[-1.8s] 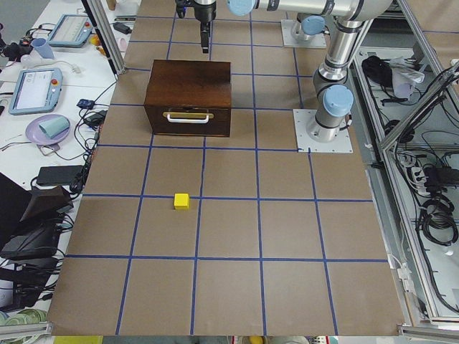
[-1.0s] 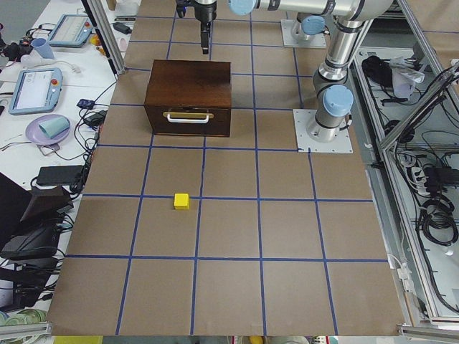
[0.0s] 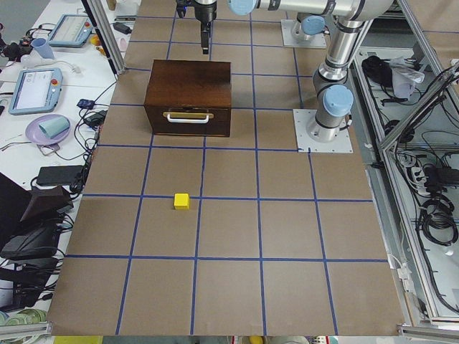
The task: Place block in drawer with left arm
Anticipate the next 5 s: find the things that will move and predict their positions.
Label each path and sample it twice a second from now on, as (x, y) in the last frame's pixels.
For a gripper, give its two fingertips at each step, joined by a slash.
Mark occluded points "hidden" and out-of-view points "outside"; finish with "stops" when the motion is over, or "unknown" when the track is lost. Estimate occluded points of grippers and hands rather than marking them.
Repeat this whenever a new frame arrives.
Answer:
robot's left gripper: (206, 54)/(207, 39) (206, 54)/(207, 39) (206, 54)/(207, 39) (202, 65)/(203, 49) (198, 88)/(200, 71) (194, 113)/(198, 95) (193, 129)/(195, 108) (189, 134)/(191, 113) (190, 136)/(190, 115) (190, 139)/(191, 118) (188, 139)/(188, 118)

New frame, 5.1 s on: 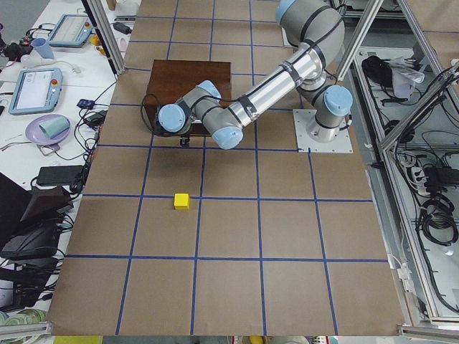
wooden drawer with white handle: (188, 115) (188, 115) (188, 115) (188, 115) (187, 117) (187, 119) (187, 121) (187, 124) (187, 127) stops
robot's left gripper: (188, 139)/(188, 119) (187, 139)/(187, 118) (187, 138)/(187, 119) (187, 137)/(188, 123) (187, 139)/(187, 124) (186, 142)/(187, 127) (186, 145)/(187, 130) (187, 149)/(188, 133) (188, 153)/(188, 137) (189, 156)/(189, 141) (189, 159)/(190, 143)

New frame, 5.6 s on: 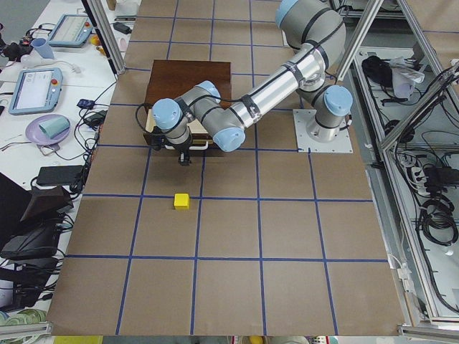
robot's left gripper: (189, 162)/(190, 147) (190, 164)/(192, 149) (188, 167)/(189, 152) (182, 179)/(185, 163) (179, 194)/(182, 176) (178, 204)/(182, 187) (179, 208)/(183, 190) (179, 209)/(183, 192) (180, 210)/(183, 193) stops

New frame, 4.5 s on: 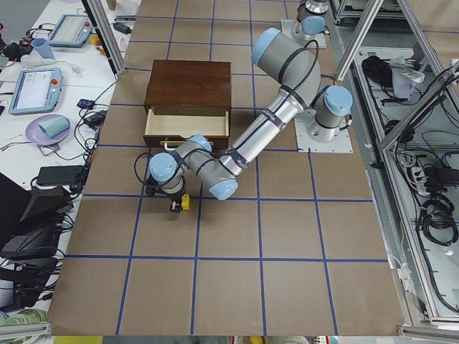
yellow block: (181, 202) (181, 199) (181, 197) (183, 184) (185, 161) (187, 139) (188, 125) (188, 120) (188, 120) (188, 123) (188, 124)
robot's left gripper: (181, 209)/(183, 194) (181, 208)/(183, 196) (180, 205)/(182, 194) (182, 192)/(184, 180) (191, 171)/(193, 158) (190, 145)/(191, 133) (186, 127)/(186, 116) (187, 123)/(187, 113) (188, 128)/(188, 117) stops

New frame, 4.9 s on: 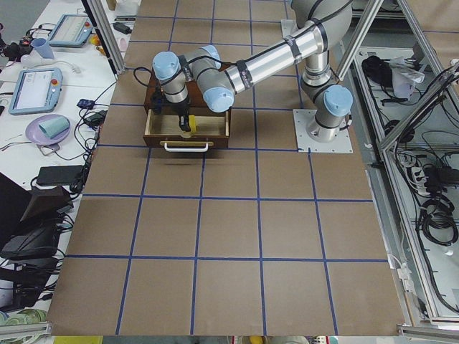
robot's left gripper: (189, 130)/(189, 120) (188, 133)/(188, 115) (188, 128)/(188, 110) (192, 106)/(192, 88) (203, 85)/(203, 67) (208, 73)/(208, 56) (210, 59)/(210, 43) (216, 55)/(216, 40) stops

